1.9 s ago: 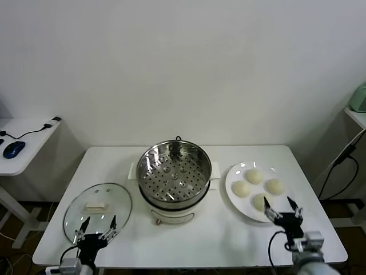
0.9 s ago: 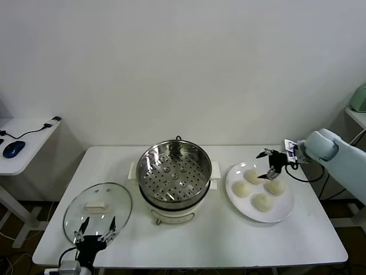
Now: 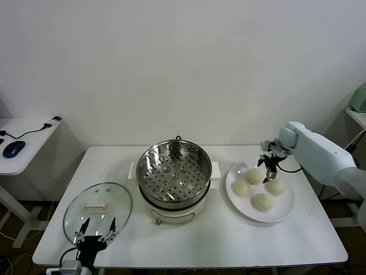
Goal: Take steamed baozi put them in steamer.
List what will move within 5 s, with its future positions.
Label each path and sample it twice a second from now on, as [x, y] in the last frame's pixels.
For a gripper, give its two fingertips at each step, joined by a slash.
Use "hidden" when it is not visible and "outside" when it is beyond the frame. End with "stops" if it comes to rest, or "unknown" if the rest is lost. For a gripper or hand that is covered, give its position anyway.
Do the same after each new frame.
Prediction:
white baozi: [254, 176] [254, 176] [254, 175] [246, 150] [191, 137] [180, 156] [177, 161] stops
robot's right gripper: [259, 167]/[263, 184] [256, 169]/[259, 184] [256, 168]/[259, 181] [234, 134]/[241, 147] [181, 139]/[196, 147] [174, 158]/[190, 161] [169, 159]/[188, 163] [176, 148]/[197, 155] [235, 138]/[250, 154] [251, 170]/[258, 188] [246, 178]/[249, 196]

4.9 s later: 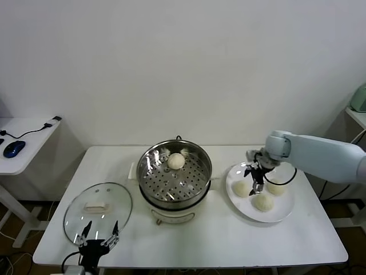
white baozi: [242, 188] [241, 188] [240, 177] [218, 151] [180, 153] [163, 165] [161, 169] [159, 174] stops
robot's left gripper: [90, 221]/[116, 220] [89, 221]/[115, 221] [91, 221]/[116, 220] [94, 216]/[119, 216] [96, 215]/[121, 215] [96, 215]/[121, 215] [95, 214]/[121, 214] [95, 214]/[121, 214] [93, 214]/[119, 214] stops
robot's right gripper: [246, 178]/[251, 196] [242, 180]/[245, 196] [242, 171]/[244, 186] [219, 132]/[223, 148] [170, 149]/[173, 165] [161, 167]/[163, 183] [158, 165]/[161, 185] [192, 146]/[198, 165] [252, 165]/[259, 184] [264, 187]/[270, 207] [263, 191]/[268, 210]

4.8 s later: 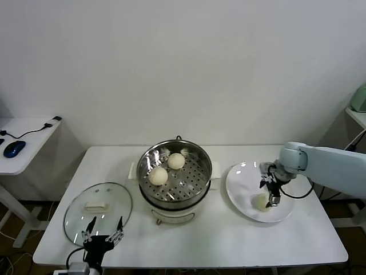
white baozi: [263, 202] [263, 202] [264, 202] [242, 164] [206, 160] [185, 172] [180, 181] [175, 189] [173, 192] stops
robot's left gripper: [95, 217]/[120, 216] [95, 217]/[120, 217] [95, 218]/[120, 217] [94, 217]/[120, 216] [93, 217]/[119, 216] [93, 218]/[119, 217] [92, 218]/[118, 217] [93, 218]/[119, 217] [92, 217]/[118, 216] [89, 220]/[115, 219] [90, 223]/[115, 222]
robot's right gripper: [263, 189]/[268, 208] [264, 192]/[269, 211] [265, 194]/[269, 210] [248, 156]/[255, 171] [191, 153]/[208, 162] [169, 185]/[188, 188] [163, 193]/[186, 194] [181, 170]/[204, 175] [253, 144]/[269, 161] [277, 167]/[286, 186] [277, 177]/[283, 194]

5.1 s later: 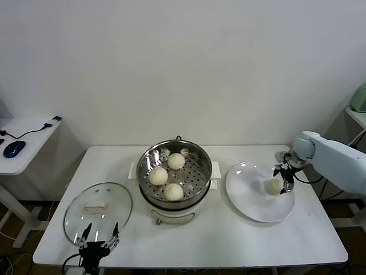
white baozi: [276, 187] [276, 186] [271, 167] [216, 143] [207, 156] [198, 168] [192, 175] stops
robot's left gripper: [90, 223]/[116, 222] [90, 223]/[115, 222] [92, 219]/[118, 219] [92, 218]/[118, 217] [92, 217]/[118, 216] [92, 216]/[118, 215] [91, 216]/[118, 215] [91, 213]/[118, 212] [85, 202]/[112, 202] [80, 196]/[108, 198] [69, 195]/[97, 200]
robot's right gripper: [277, 177]/[283, 195] [276, 180]/[281, 194] [269, 160]/[273, 174] [216, 138]/[219, 154] [195, 160]/[197, 176] [194, 168]/[196, 184] [189, 160]/[191, 180] [182, 111]/[174, 130] [238, 96]/[221, 109] [286, 134]/[266, 140] [288, 183]/[266, 185]

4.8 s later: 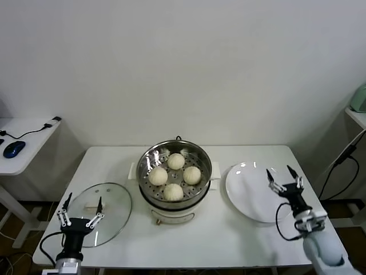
glass lid with white handle: [98, 214] [98, 214] [98, 214] [98, 214] [98, 214] [98, 214] [94, 209] [86, 183] [112, 169] [152, 166] [174, 168]
robot's left gripper: [71, 193]/[100, 196] [73, 201]/[93, 210] [81, 203]/[91, 213] [86, 196]/[93, 207] [88, 194]/[93, 203] [91, 199]/[92, 202] [87, 195]/[88, 196] [72, 169]/[73, 170] [94, 148]/[96, 149] [141, 147]/[141, 148] [165, 147]/[165, 148]
robot's right gripper: [290, 166]/[269, 169] [286, 196]/[264, 198] [285, 203]/[263, 204] [285, 205]/[263, 206] [284, 206]/[262, 207] [284, 204]/[261, 206] [284, 203]/[261, 205] [285, 202]/[262, 204] [281, 199]/[258, 202] [277, 201]/[254, 204] [281, 203]/[258, 206]

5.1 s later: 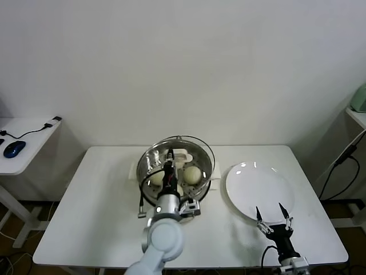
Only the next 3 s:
robot's left gripper: [168, 148]/[168, 149] [167, 152]/[168, 153] [167, 153]/[167, 155] [166, 149]/[169, 160] [154, 148]/[166, 164] [96, 159]/[123, 166] [83, 191]/[108, 191]

